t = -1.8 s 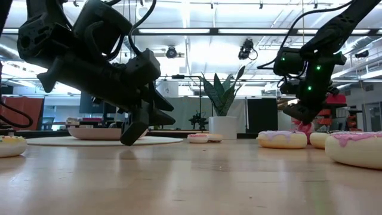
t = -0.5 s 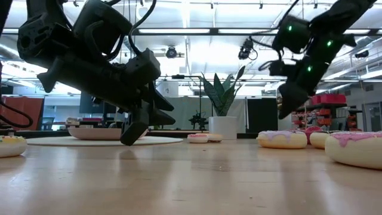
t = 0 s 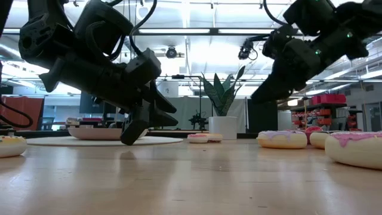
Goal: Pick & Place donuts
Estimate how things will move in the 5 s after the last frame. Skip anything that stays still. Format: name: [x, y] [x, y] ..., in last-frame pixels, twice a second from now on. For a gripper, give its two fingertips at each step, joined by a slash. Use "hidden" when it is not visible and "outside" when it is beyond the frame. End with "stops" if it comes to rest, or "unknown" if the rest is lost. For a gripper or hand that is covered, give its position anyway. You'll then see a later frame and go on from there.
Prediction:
lavender iced donut: [282, 140] [282, 140] [282, 140] [282, 140] [284, 140] [279, 135] [240, 103] [234, 101] [231, 95] [232, 91] [227, 89]
robot's left gripper: [176, 112]/[177, 124] [185, 110]/[188, 119] [185, 111]/[188, 120] [188, 112]/[190, 121] [188, 112]/[191, 121] [188, 111]/[191, 119] [204, 101]/[208, 98] [208, 97]/[217, 83] [219, 94]/[228, 80] [227, 87]/[229, 82] [220, 93]/[221, 92]
robot's right gripper: [251, 98]/[250, 103] [259, 112]/[258, 111] [280, 133]/[280, 132] [283, 138]/[283, 137] [285, 137]/[286, 137] [278, 143]/[277, 142] [236, 102]/[236, 101] [229, 98]/[229, 97] [227, 91]/[228, 90] [228, 90]/[229, 89] [236, 72]/[239, 69]

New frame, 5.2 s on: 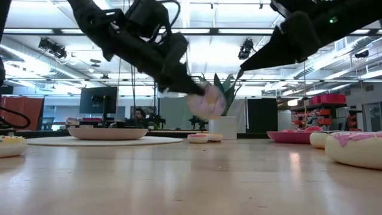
lavender iced donut: [207, 102] [135, 105] [121, 113] [114, 119] [114, 118] [115, 121] [117, 123] [121, 123] [123, 125] stops
robot's left gripper: [201, 97]/[202, 96] [132, 97]/[133, 97] [118, 110]/[119, 109] [115, 111]/[116, 110] [112, 114]/[113, 114] [110, 120]/[111, 120] [109, 121]/[114, 120] [114, 114]/[121, 113] [101, 106]/[108, 111] [106, 101]/[110, 104] [118, 93]/[119, 94]
robot's right gripper: [242, 69]/[244, 69] [241, 107]/[247, 104] [238, 110]/[245, 106] [238, 110]/[245, 105] [238, 109]/[245, 105] [235, 105]/[242, 101] [234, 104]/[242, 101] [239, 101]/[246, 97] [246, 95]/[253, 91] [248, 100]/[253, 95] [216, 121]/[218, 120]

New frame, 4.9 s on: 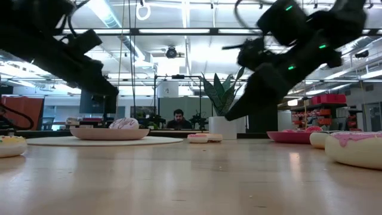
small pink iced donut: [198, 139] [198, 139] [198, 139] [196, 136] [199, 136] [200, 137] [201, 138] [201, 139] [215, 118] [259, 117] [282, 126]
robot's left gripper: [117, 92]/[118, 92] [119, 106]/[120, 107] stops
robot's right gripper: [226, 119]/[227, 119] [193, 135]/[195, 129] [194, 134]/[195, 132] [193, 143]/[194, 139] [194, 140]/[196, 138] [191, 139]/[191, 136] [199, 140]/[200, 136] [199, 139]/[199, 137] [201, 114]/[201, 113] [269, 122]/[273, 118] [276, 127]/[283, 124]

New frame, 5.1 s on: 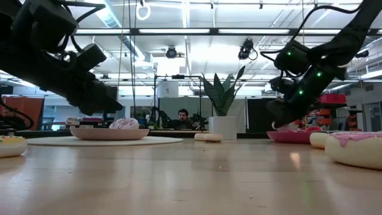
large dark chocolate donut: [334, 140] [334, 140] [334, 140] [334, 140] [334, 140] [332, 140] [319, 140] [282, 140] [283, 140] [269, 138] [244, 124]
robot's left gripper: [121, 107]/[122, 107] [121, 107]/[122, 107] [121, 107]/[122, 107] [121, 107]/[122, 107] [122, 106]/[123, 107] [122, 107]/[123, 108] [122, 107]/[123, 107] [127, 104]/[128, 105] [131, 103]/[131, 103] [134, 104]/[135, 104] [160, 99]/[160, 99]
robot's right gripper: [275, 127]/[282, 125] [268, 130]/[278, 126] [262, 117]/[273, 114] [272, 99]/[268, 106] [314, 106]/[307, 116] [351, 130]/[357, 131] [329, 137]/[339, 142] [285, 124]/[285, 125] [286, 118]/[276, 122] [289, 145]/[267, 139] [259, 127]/[250, 126]

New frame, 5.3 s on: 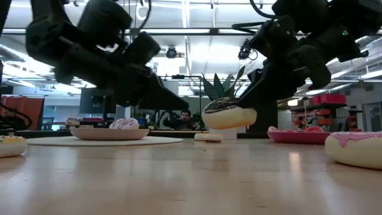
large dark chocolate donut: [229, 113] [226, 115] [224, 115] [210, 114] [138, 99] [98, 101] [97, 111] [98, 117] [97, 121] stops
robot's left gripper: [189, 107]/[189, 109] [199, 117]/[202, 111] [222, 118]/[223, 109] [214, 127]/[214, 126] [143, 95]/[144, 95] [90, 102]/[91, 103] [90, 118]/[92, 118] [95, 118]/[97, 118] [91, 119]/[100, 118] [85, 112]/[93, 113] [84, 114]/[88, 114]
robot's right gripper: [238, 107]/[235, 107] [231, 101]/[229, 101] [229, 98]/[228, 98] [227, 93]/[225, 93] [226, 86]/[221, 87] [229, 85]/[223, 86] [232, 81]/[224, 83] stops

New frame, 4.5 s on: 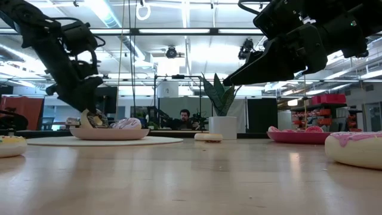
lavender iced donut: [127, 127] [129, 127] [131, 127] [133, 127] stops
small brown iced donut: [213, 138] [213, 138] [213, 138] [213, 138] [213, 138] [213, 138] [213, 138] [212, 138] [203, 129] [182, 98] [182, 97]
robot's left gripper: [85, 112]/[93, 113] [84, 114]/[88, 114] [98, 108]/[99, 108] [92, 112]/[94, 112] [92, 112]/[99, 113] [111, 100]/[116, 101] [122, 85]/[125, 86] [124, 100]/[126, 103] [127, 101]/[129, 105] [163, 110]/[161, 123] [183, 99]/[182, 108]
robot's right gripper: [232, 81]/[224, 83] [232, 82]/[224, 83] [233, 84]/[225, 85] [233, 84]/[225, 85] [233, 84]/[225, 85] [232, 86]/[226, 88] [220, 107]/[224, 107] [212, 140]/[214, 136] [194, 130]/[194, 130] [184, 95]/[183, 95] [184, 93]/[183, 94]

